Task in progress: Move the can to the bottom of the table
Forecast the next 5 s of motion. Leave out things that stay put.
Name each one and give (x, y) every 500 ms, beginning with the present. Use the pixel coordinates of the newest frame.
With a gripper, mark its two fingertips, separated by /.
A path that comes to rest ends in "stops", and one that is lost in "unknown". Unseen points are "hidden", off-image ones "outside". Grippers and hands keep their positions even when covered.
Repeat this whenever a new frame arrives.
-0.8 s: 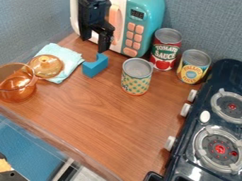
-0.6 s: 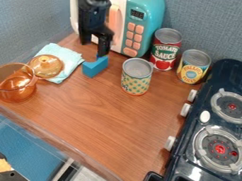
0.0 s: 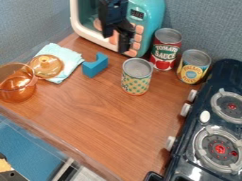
yellow can with green dots: (137, 77) (136, 77) (136, 77) (135, 76) (123, 85) (107, 97) (94, 108) (88, 115) stops
black robot gripper: (107, 37)/(123, 52) (137, 41)/(150, 58) (140, 51)/(152, 67) (142, 61)/(154, 75) (129, 72)/(143, 86) (112, 83)/(129, 98) (97, 91)/(116, 106) (92, 93)/(111, 108) (93, 87)/(113, 103) (95, 81)/(114, 97) (95, 77)/(115, 94)

